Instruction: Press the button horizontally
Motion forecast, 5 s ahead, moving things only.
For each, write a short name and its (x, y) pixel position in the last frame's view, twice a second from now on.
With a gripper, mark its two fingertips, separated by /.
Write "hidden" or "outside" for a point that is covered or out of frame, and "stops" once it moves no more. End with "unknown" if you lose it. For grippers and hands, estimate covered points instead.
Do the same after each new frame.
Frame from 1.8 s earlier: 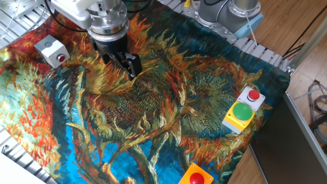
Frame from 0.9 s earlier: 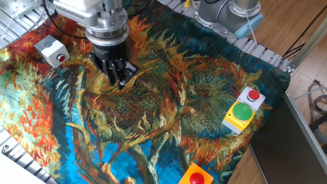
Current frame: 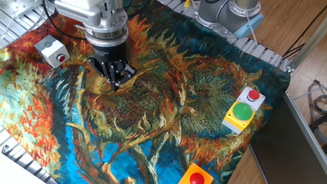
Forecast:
gripper: (117, 88)/(117, 88) (108, 78)/(99, 74) (99, 74)/(91, 70) (99, 73)/(88, 68) (90, 67)/(76, 60) (81, 65)/(66, 58) (78, 64)/(62, 55) (74, 66)/(58, 58) (74, 61)/(59, 53) (70, 55)/(57, 46) (69, 55)/(56, 46)

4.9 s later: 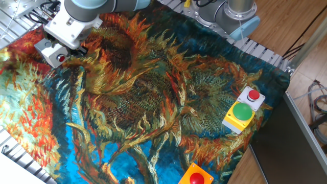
gripper: (69, 55)/(56, 46) (68, 57)/(56, 48) (65, 54)/(53, 45) (63, 56)/(51, 47) (62, 55)/(50, 46) (61, 55)/(50, 47) (66, 61)/(54, 52) (70, 66)/(56, 57) (73, 68)/(58, 58) (70, 65)/(55, 56) (71, 63)/(55, 53)

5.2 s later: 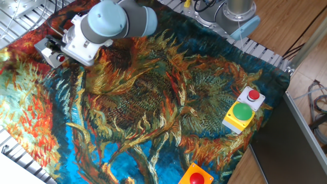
gripper: (71, 62)/(56, 53) (71, 62)/(56, 53) (69, 62)/(53, 53) (66, 60)/(50, 52) (64, 59)/(47, 52) (65, 60)/(49, 52) (64, 61)/(47, 53) (63, 62)/(46, 54) stops

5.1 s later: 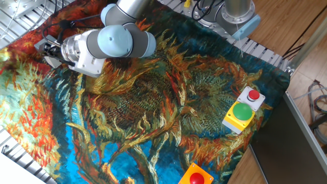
gripper: (62, 61)/(43, 54) (60, 61)/(42, 54) (59, 61)/(41, 54) (58, 60)/(40, 54) (58, 60)/(39, 54) (56, 59)/(38, 53) (55, 58)/(38, 52) (58, 61)/(40, 55) (63, 64)/(44, 59) (75, 71)/(57, 66) (86, 73)/(71, 69)

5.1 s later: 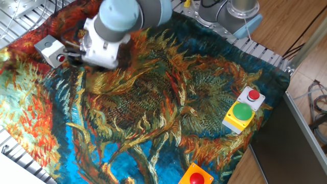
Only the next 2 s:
gripper: (88, 72)/(83, 71) (104, 78)/(104, 78) (115, 83)/(114, 83) (122, 85)/(122, 85) (128, 88)/(127, 88)

